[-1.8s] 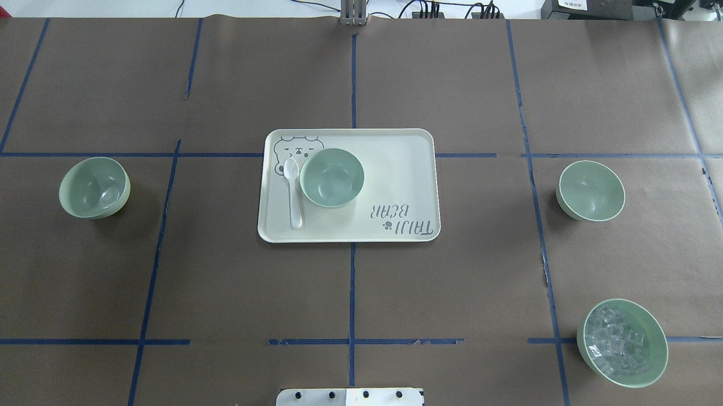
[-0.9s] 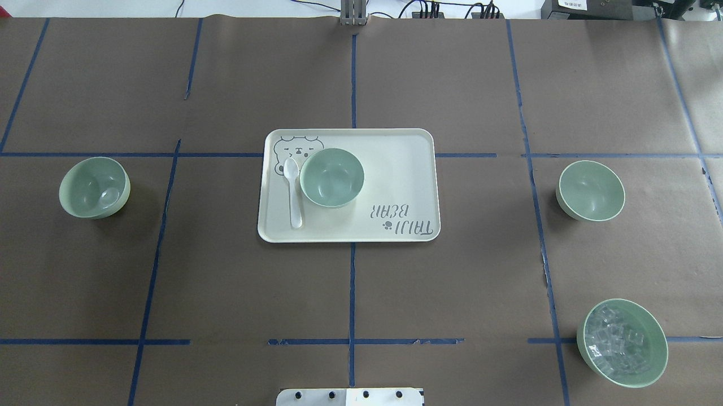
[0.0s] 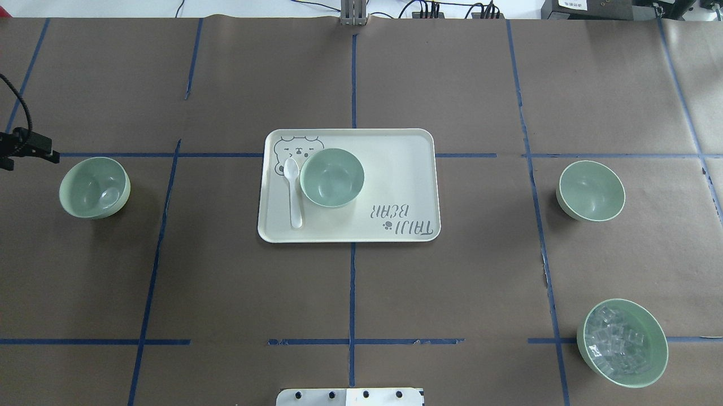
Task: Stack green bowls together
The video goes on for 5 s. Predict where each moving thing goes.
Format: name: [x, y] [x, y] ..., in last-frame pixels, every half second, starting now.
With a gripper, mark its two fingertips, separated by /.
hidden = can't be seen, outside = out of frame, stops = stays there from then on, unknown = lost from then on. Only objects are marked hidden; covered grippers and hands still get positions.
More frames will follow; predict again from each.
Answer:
green bowl: [95, 188] [95, 188] [96, 187] [101, 183] [133, 142] [175, 107] [261, 120] [312, 145] [331, 160] [330, 160] [333, 174]
robot's left gripper: [9, 163]/[52, 157] [39, 183]/[80, 177] [56, 191]/[86, 186] [72, 189]/[77, 189] [76, 170]/[78, 169] [140, 123]/[142, 122] [238, 144]/[240, 143] [288, 169]/[289, 167] [310, 185]/[311, 184] [301, 181]/[303, 180] [297, 185]/[313, 174]
robot's right gripper: outside outside outside outside outside [689, 138]/outside [648, 163]/[688, 164] [627, 179]/[667, 179] [623, 184]/[664, 183] stops

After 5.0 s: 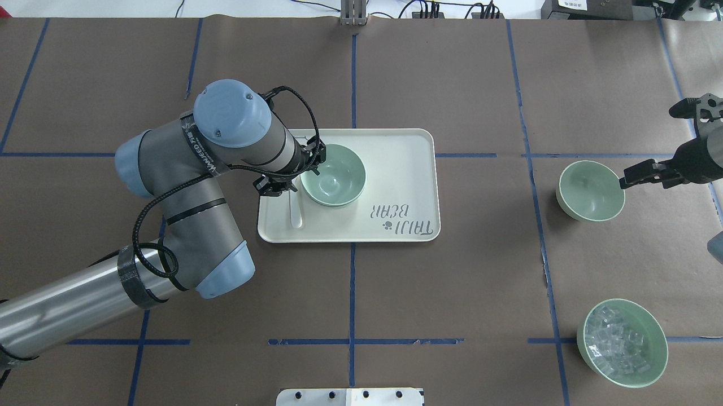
green bowl: [591, 191] [591, 191] [591, 191] [588, 194] [576, 193] [508, 167] [436, 141] [365, 151] [340, 156] [336, 164] [336, 172]
robot's left gripper: [296, 186]/[314, 173] [269, 176]/[307, 152] [227, 149]/[269, 127] [164, 128]/[210, 111] [100, 114]/[149, 102] [29, 108]/[81, 105] outside/[23, 107] outside outside outside outside
robot's right gripper: [622, 185]/[663, 185] [618, 193]/[658, 192] [607, 203]/[646, 201] [609, 204]/[626, 203] [602, 197]/[603, 197] [569, 163]/[571, 164] [470, 150]/[472, 151] [395, 160]/[397, 160] [373, 163]/[375, 163] [368, 169]/[371, 169] [346, 158]/[382, 167]

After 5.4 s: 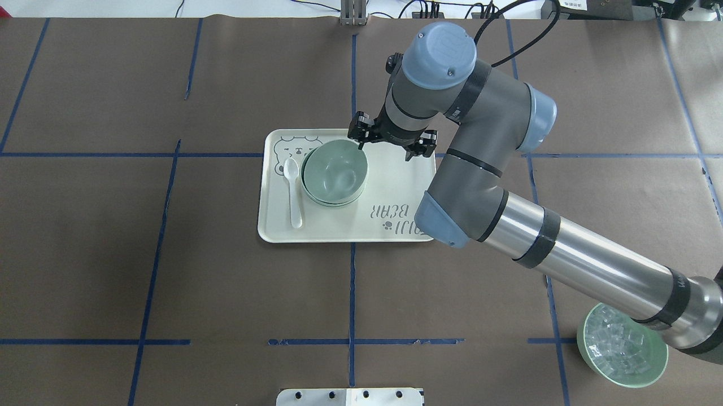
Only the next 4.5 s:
robot's right gripper: [366, 147]/[408, 157] [472, 137]/[519, 134] [611, 133]/[657, 123] outside outside outside outside outside stops

